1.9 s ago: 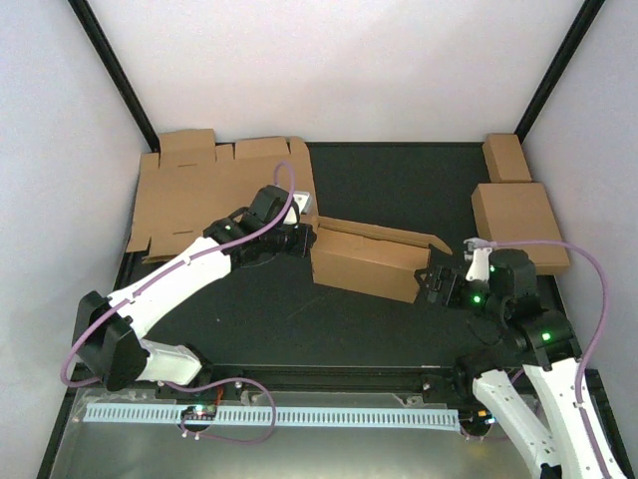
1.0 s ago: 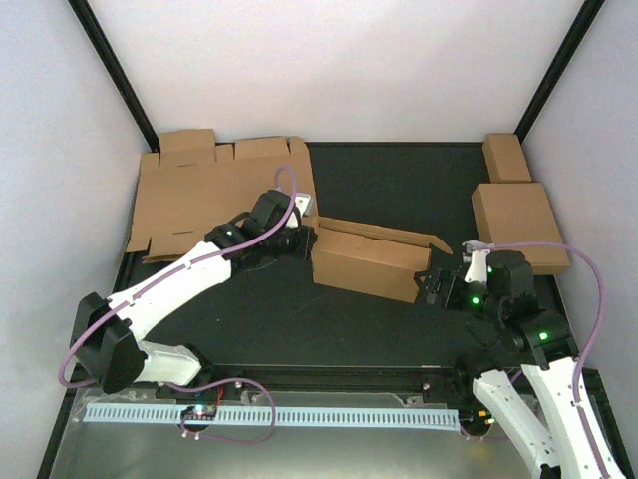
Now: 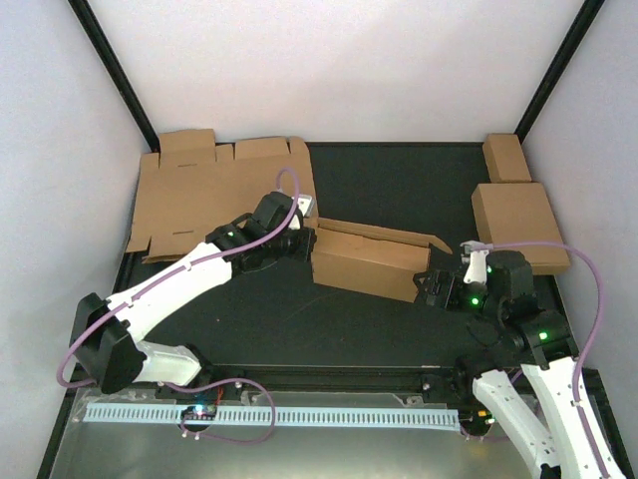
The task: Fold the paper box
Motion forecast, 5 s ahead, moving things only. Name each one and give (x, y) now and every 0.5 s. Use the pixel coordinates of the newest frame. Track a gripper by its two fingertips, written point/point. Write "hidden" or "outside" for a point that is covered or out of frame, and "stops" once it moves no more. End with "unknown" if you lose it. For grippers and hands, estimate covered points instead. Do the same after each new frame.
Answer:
robot's right gripper: (415, 277)/(448, 282) (417, 258)/(449, 255) (385, 283)/(397, 266) (340, 323)/(341, 322) (343, 321)/(343, 321) (341, 299)/(341, 299) (336, 272)/(336, 271) (335, 263)/(335, 263) (334, 262)/(334, 262) (331, 261)/(331, 261) (326, 260)/(326, 260)

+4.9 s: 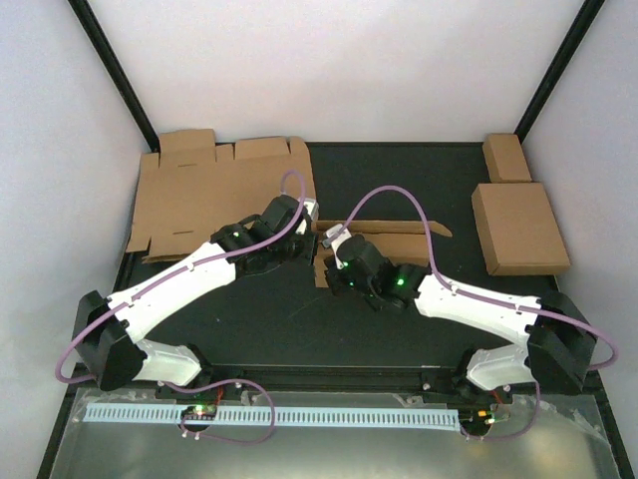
brown cardboard box with flaps: (372, 253) (373, 254) (377, 253) (379, 254) (377, 247) (375, 232) (372, 227) (371, 228) (371, 228) (367, 233) (363, 242)
robot's left gripper: (315, 245)/(315, 245) (316, 246)/(316, 246) (319, 250)/(322, 250) (316, 254)/(325, 257) (295, 255)/(321, 263) (285, 253)/(319, 263) (274, 244)/(309, 252) (284, 234)/(315, 238) (302, 233)/(329, 235) (310, 243)/(332, 243) (318, 245)/(331, 245)
robot's right gripper: (327, 260)/(327, 260) (326, 261)/(326, 261) (330, 261)/(330, 261) (333, 250)/(334, 250) (337, 248)/(337, 248) (340, 248)/(340, 248) (346, 244)/(347, 244) (387, 226)/(392, 226) (398, 222)/(420, 228) (399, 226)/(422, 236) (397, 240)/(416, 247)

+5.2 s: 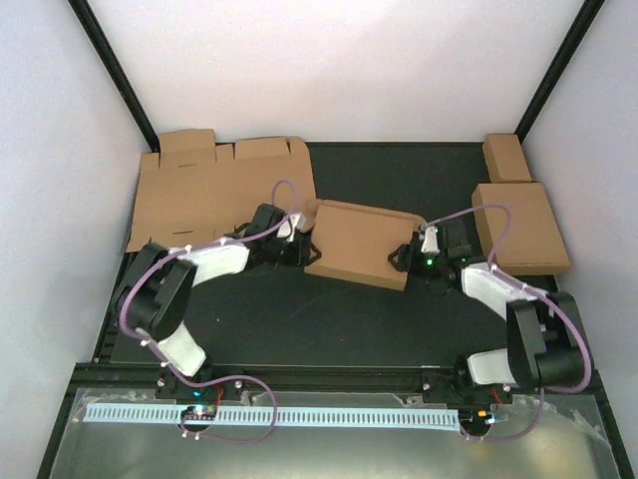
brown cardboard box with flaps: (361, 244) (338, 277) (333, 278) (334, 280) (337, 282) (343, 282) (343, 281) (340, 279) (337, 279) (334, 281) (330, 283)
robot's left gripper: (306, 257)/(321, 256) (264, 281)/(293, 281) (269, 301)/(293, 298) (286, 311)/(305, 306) (288, 306)/(309, 299) (296, 306)/(311, 300) (299, 307)/(308, 303) (298, 311)/(304, 309) (296, 313)/(302, 312) (290, 320)/(297, 318) (283, 322)/(294, 320)
robot's right gripper: (388, 258)/(407, 264) (357, 305)/(379, 306) (356, 260)/(381, 259) (349, 259)/(365, 258) (361, 250)/(385, 251) (354, 258)/(372, 258) (356, 258)/(372, 256) (362, 245)/(390, 240) (358, 247)/(385, 244) (347, 267)/(365, 259) (342, 277)/(360, 267)

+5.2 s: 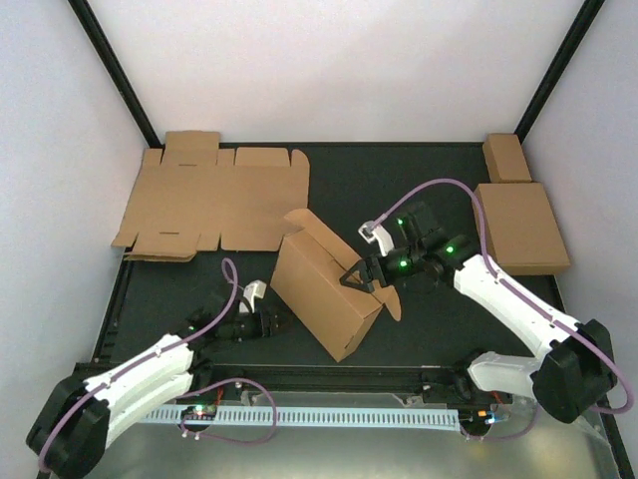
brown cardboard box with flaps: (328, 284) (325, 288) (318, 294) (312, 297) (314, 296) (319, 294) (321, 290) (320, 287) (321, 283) (326, 280) (328, 274)
robot's left gripper: (277, 323)/(291, 319) (288, 319)/(300, 318) (296, 323)/(308, 325) (293, 332)/(307, 332) (301, 333)/(314, 335) (311, 341)/(324, 343) (318, 341)/(332, 344) (328, 340)/(341, 344) (348, 335)/(362, 339) (357, 330)/(372, 335) (342, 334)/(358, 340)
robot's right gripper: (341, 282)/(360, 271) (335, 291)/(353, 277) (325, 301)/(341, 284) (323, 303)/(340, 285) (324, 301)/(343, 282) (316, 296)/(335, 276) (306, 283)/(325, 261) (299, 279)/(316, 258) (290, 273)/(307, 252) (300, 266)/(319, 244) (312, 249)/(334, 227)

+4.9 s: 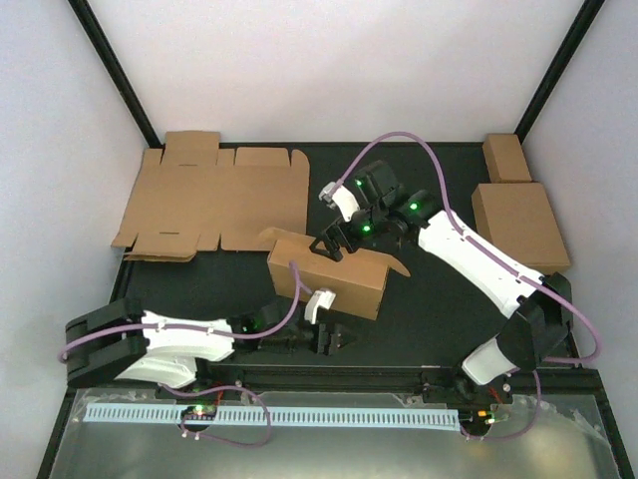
robot's left gripper: (346, 332)/(361, 338) (317, 339)/(336, 349) (282, 303)/(301, 319) (240, 245)/(273, 258) (241, 229)/(272, 243) (254, 227)/(277, 239) (256, 233)/(275, 241) (257, 236)/(274, 243) (263, 240)/(271, 243) (267, 243)/(270, 244) (269, 246)/(269, 246)
robot's right gripper: (312, 249)/(334, 227) (312, 248)/(335, 226) (320, 241)/(346, 218) (350, 242)/(381, 217) (378, 274)/(409, 255) (388, 277)/(417, 265) (389, 273)/(411, 265) (388, 267)/(404, 262) (391, 268)/(401, 266) (391, 269)/(400, 267) (387, 272)/(394, 271)

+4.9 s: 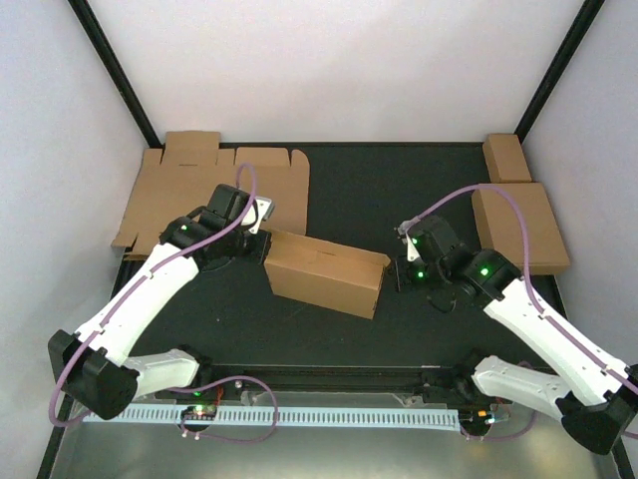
robot's left gripper: (268, 246)/(269, 246) (270, 247)/(270, 247) (269, 252)/(270, 252) (272, 254)/(273, 254) (276, 257)/(277, 257) stops

